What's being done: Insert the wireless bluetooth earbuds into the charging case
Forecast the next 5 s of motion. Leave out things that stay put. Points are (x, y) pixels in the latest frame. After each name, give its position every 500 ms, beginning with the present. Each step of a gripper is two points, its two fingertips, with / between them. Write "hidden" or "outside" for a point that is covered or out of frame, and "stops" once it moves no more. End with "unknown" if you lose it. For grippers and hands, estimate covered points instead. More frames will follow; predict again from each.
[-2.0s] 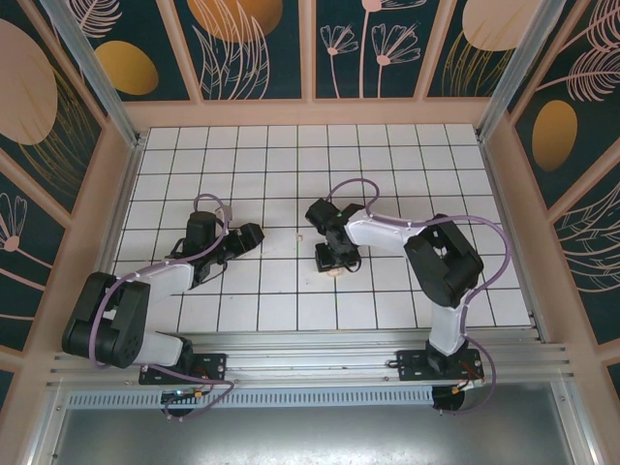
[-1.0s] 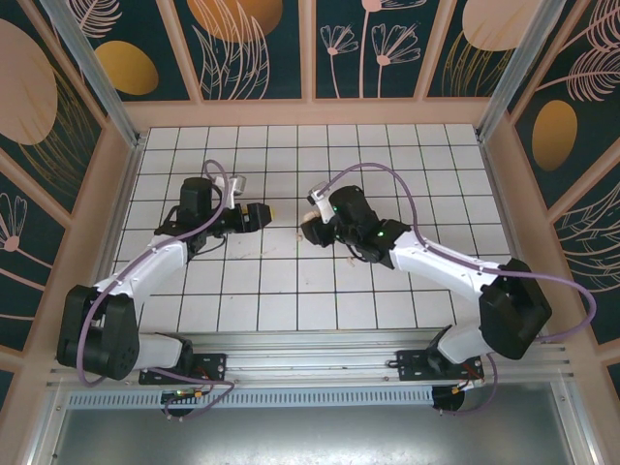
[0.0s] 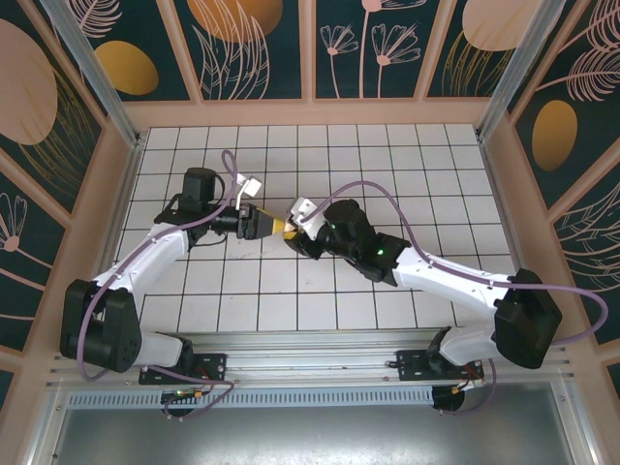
robot's left gripper: (279, 222)/(283, 225) (287, 226)/(289, 230) (290, 227)/(292, 230) (293, 227)/(294, 229) (291, 225)/(292, 228) (289, 225)/(289, 228) (292, 229)/(291, 233) (292, 229)/(291, 234) (292, 226)/(290, 238) (287, 219)/(289, 240) (287, 226)/(288, 243)
robot's right gripper: (287, 233)/(295, 219) (288, 234)/(296, 220) (288, 235)/(296, 221) (290, 236)/(300, 220) (303, 222)/(312, 203) (302, 234)/(303, 218) (300, 231)/(300, 214) (301, 236)/(299, 223) (300, 233)/(299, 228) (300, 231)/(301, 225) (293, 236)/(294, 230)

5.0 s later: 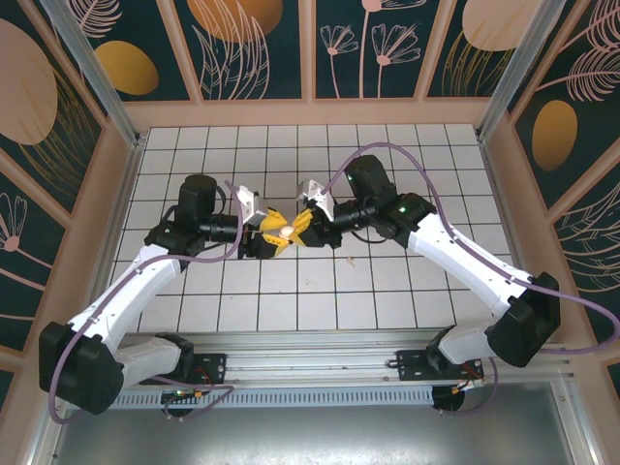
robot's right gripper: (293, 236)/(293, 230) (292, 235)/(293, 229) (291, 235)/(292, 230) (291, 235)/(292, 229) (305, 222)/(309, 209) (308, 219)/(313, 206) (331, 224)/(341, 219) (350, 255)/(360, 251) (348, 255)/(357, 252) (346, 257)/(355, 254) (348, 259)/(353, 257)

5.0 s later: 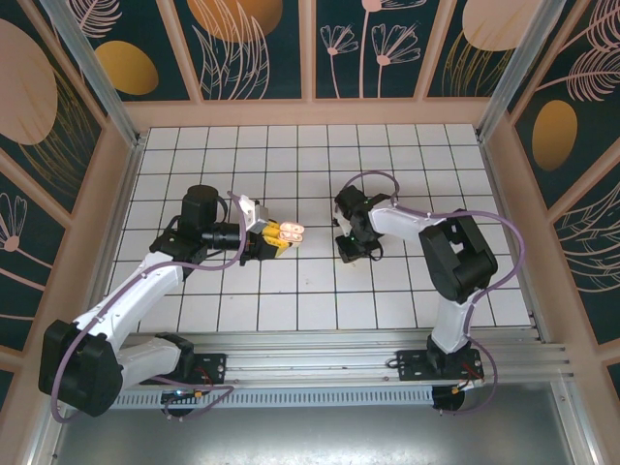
pink earbud charging case: (292, 232) (291, 228) (288, 223) (287, 220) stops
pink wireless earbud: (351, 261) hidden hidden (300, 221) stops
robot's left gripper: (287, 236)/(288, 244) (287, 231)/(288, 239) (284, 227)/(286, 234) stops
robot's right gripper: (348, 259)/(352, 257) (337, 221)/(341, 220) (314, 206)/(317, 203) (299, 217)/(302, 213) (295, 218)/(297, 214) (296, 213)/(299, 209) (296, 212)/(298, 208) (298, 214)/(300, 211) (299, 218)/(302, 213) (305, 218)/(311, 206) (304, 217)/(309, 208)

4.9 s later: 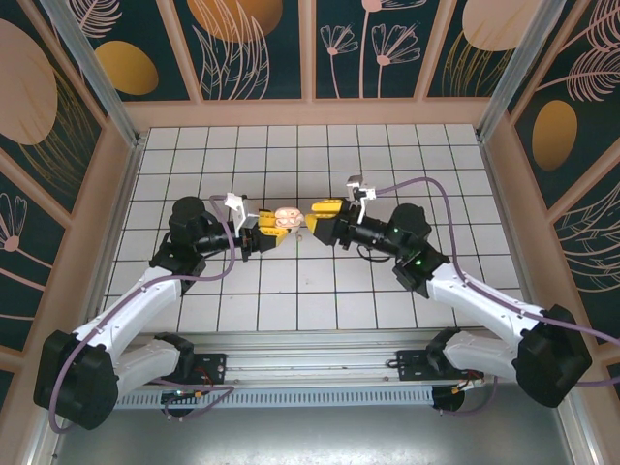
robot's right gripper: (307, 217)/(314, 207) (302, 220)/(306, 214) (301, 219)/(303, 214) (301, 219)/(303, 215) (301, 219)/(303, 216) (303, 222)/(307, 216) (307, 221)/(312, 215) (302, 225)/(305, 222) (298, 225)/(300, 222) (293, 225)/(294, 222) (305, 222)/(308, 216)

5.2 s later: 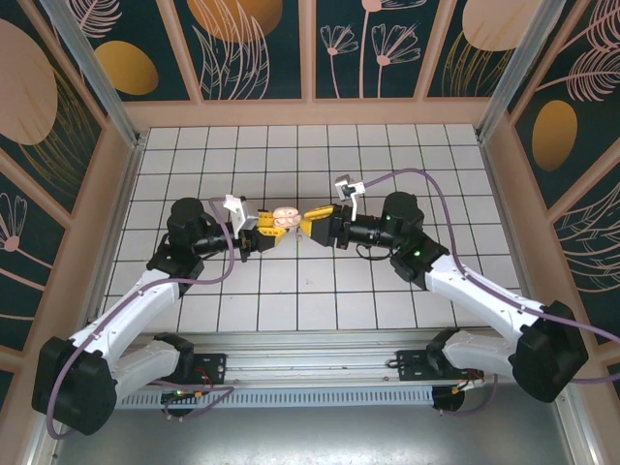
robot's right gripper: (302, 223)/(306, 217) (300, 223)/(303, 219) (299, 224)/(301, 221) (295, 227)/(297, 224) (296, 228)/(298, 223) (301, 223)/(303, 220) (297, 224)/(298, 223) (294, 225)/(295, 223) (303, 220)/(305, 215) (318, 218)/(322, 210) (316, 223)/(320, 214)

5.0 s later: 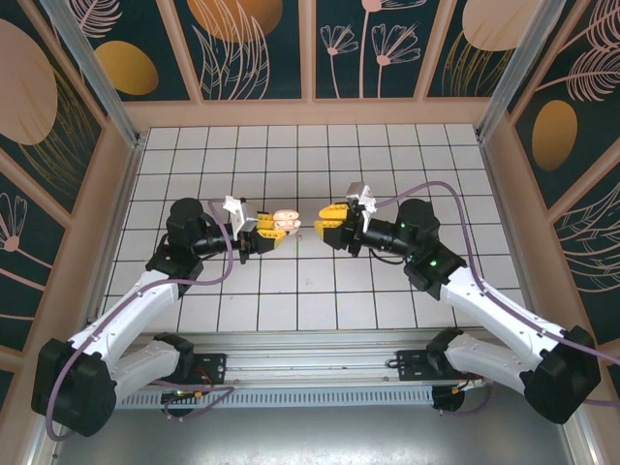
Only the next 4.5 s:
pink earbud charging case: (286, 220) (286, 220) (285, 220) (285, 220) (284, 218) (282, 216) (283, 218) (285, 221) (281, 215) (273, 203)
pink wireless earbud: (294, 224) (294, 224) (293, 224) (292, 224) (289, 222) (287, 220) (287, 223) (290, 226) (286, 219) (279, 206)
robot's left gripper: (283, 225)/(285, 232) (283, 225)/(284, 233) (283, 225)/(284, 233) (282, 225)/(284, 232) (282, 224)/(284, 231) (280, 221)/(282, 228) (281, 224)/(283, 232) (282, 225)/(284, 233) (281, 224)/(283, 232) (268, 208)/(271, 212)
robot's right gripper: (316, 223)/(321, 214) (309, 228)/(313, 219) (300, 228)/(304, 219) (297, 226)/(300, 218) (293, 223)/(296, 218) (289, 219)/(292, 213) (288, 224)/(295, 212) (299, 223)/(306, 210) (292, 221)/(300, 212) (309, 192)/(322, 190)

